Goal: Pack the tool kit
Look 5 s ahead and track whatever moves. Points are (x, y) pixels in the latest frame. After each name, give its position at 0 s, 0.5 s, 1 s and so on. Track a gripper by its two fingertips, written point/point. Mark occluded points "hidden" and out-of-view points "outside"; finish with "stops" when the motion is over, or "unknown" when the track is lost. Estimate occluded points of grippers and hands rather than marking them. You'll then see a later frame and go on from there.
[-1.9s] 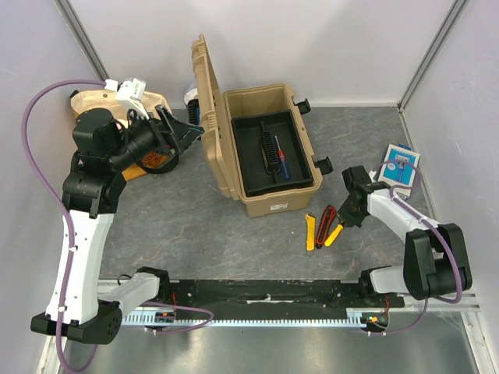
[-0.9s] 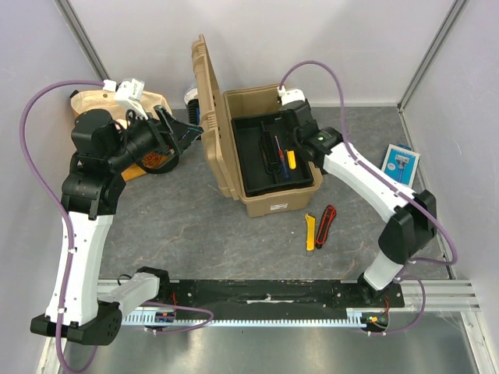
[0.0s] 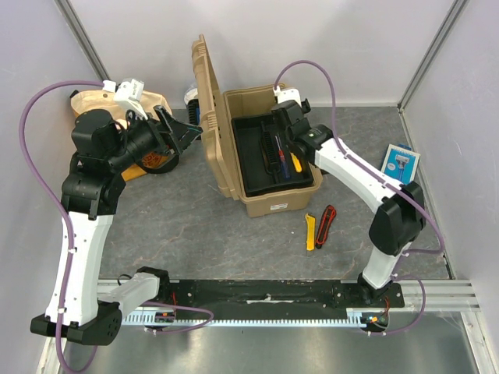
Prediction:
red and black utility knife: (326, 227) (326, 227) (326, 227) (326, 227) (327, 227) (333, 205) (319, 153) (267, 157) (253, 165) stops
robot's right gripper: (289, 136)/(297, 134) (338, 141)/(357, 145) (335, 206)/(355, 214) (321, 219)/(340, 228) (320, 222)/(339, 229) (333, 212)/(341, 215) (329, 137)/(338, 140) (255, 149)/(264, 148) (246, 155)/(255, 153) (243, 151)/(258, 150) (262, 152)/(284, 147)

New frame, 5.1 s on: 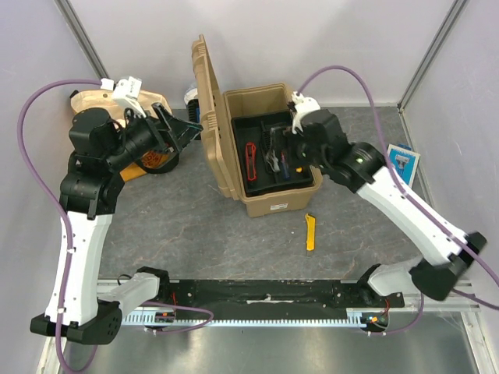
yellow utility knife: (310, 233) (310, 233) (310, 233) (310, 233) (310, 233) (310, 233) (311, 233) (316, 229) (295, 197) (272, 164) (258, 162)
robot's left gripper: (184, 125)/(201, 125) (191, 123)/(206, 123) stops
robot's right gripper: (268, 157)/(292, 151) (306, 224)/(328, 221) (306, 223)/(320, 225) (303, 220)/(317, 222) (304, 226)/(320, 228) (303, 232)/(319, 234) (308, 233)/(316, 234) (317, 231)/(322, 232) (335, 180)/(341, 182) (276, 155)/(282, 155) (257, 160)/(261, 159)

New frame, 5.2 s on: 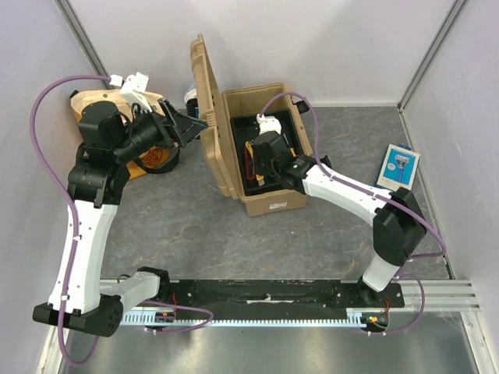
tan plastic toolbox: (259, 138) (259, 138) (263, 137) (267, 139) (271, 144) stops
robot's left gripper: (190, 123)/(206, 123) (196, 119)/(211, 117) (216, 103)/(225, 101) (254, 99)/(263, 98) (286, 112)/(294, 111) (264, 145)/(279, 146) (239, 148)/(256, 149) stops
robot's right gripper: (255, 162)/(260, 161) (256, 146)/(271, 145) (321, 121)/(336, 125) (346, 141)/(358, 149) (352, 163)/(361, 173) (328, 171)/(337, 185) (323, 161)/(327, 175) (317, 160)/(321, 174) (317, 160)/(326, 173) (320, 159)/(329, 168) (334, 163)/(339, 166)

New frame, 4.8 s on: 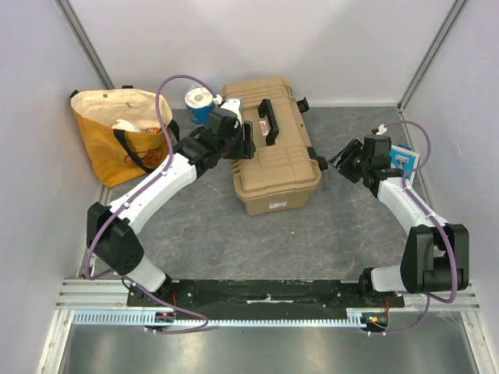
tan plastic toolbox: (272, 146) (272, 146) (272, 146) (273, 145) (274, 143) (274, 143) (274, 143) (264, 148) (246, 161) (241, 166) (241, 166)
robot's left gripper: (237, 150)/(254, 150) (238, 149)/(255, 151) (238, 149)/(255, 152) (241, 149)/(255, 151) (238, 146)/(253, 147) (208, 141)/(231, 140) (217, 142)/(237, 139) (224, 147)/(241, 145) (200, 165)/(220, 164) (194, 137)/(216, 136) (196, 138)/(217, 135)
robot's right gripper: (329, 162)/(339, 170) (327, 167)/(330, 168) (325, 166)/(325, 166) (308, 173)/(308, 173) (317, 165)/(324, 167) (316, 141)/(336, 151) (302, 136)/(315, 144) (296, 142)/(306, 148) (273, 174)/(285, 176) (319, 138)/(333, 149) (308, 154)/(316, 166)

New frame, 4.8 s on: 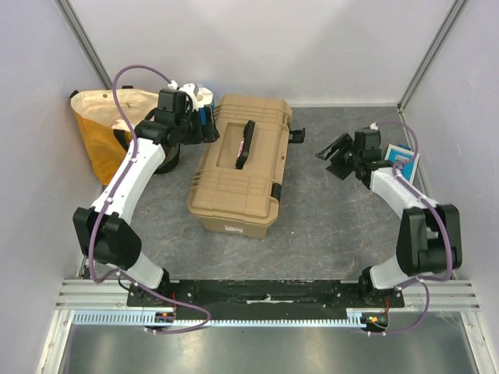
robot's left gripper: (196, 137)/(218, 135) (196, 138)/(216, 135) (197, 139)/(216, 135) (198, 139)/(217, 135) (198, 138)/(217, 134) (199, 138)/(218, 135) (199, 139)/(218, 135) (200, 136)/(219, 132) (203, 132)/(221, 128) (209, 136)/(224, 132) (212, 137)/(226, 134)
robot's right gripper: (317, 155)/(327, 167) (302, 146)/(306, 157) (294, 135)/(294, 145) (291, 131)/(291, 140) (287, 127)/(293, 136) (287, 128)/(294, 135) (290, 133)/(296, 139) (300, 134)/(307, 140) (307, 129)/(311, 130) (299, 139)/(299, 139) (292, 140)/(292, 140)

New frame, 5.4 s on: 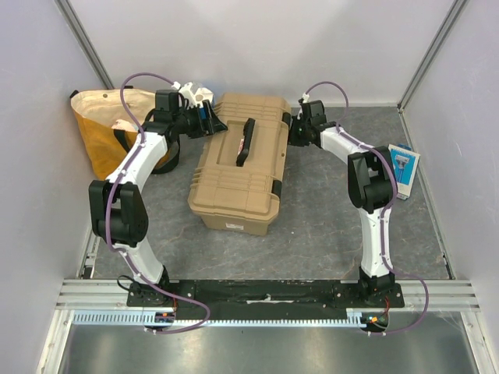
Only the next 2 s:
robot's left gripper: (215, 135)/(229, 132) (213, 132)/(228, 129) (202, 136)/(220, 131) (169, 140)/(192, 134) (154, 180)/(176, 168)
robot's right gripper: (284, 143)/(284, 143) (287, 146)/(287, 146) (326, 141)/(339, 148) (344, 142)/(367, 155) (366, 156)/(392, 172)

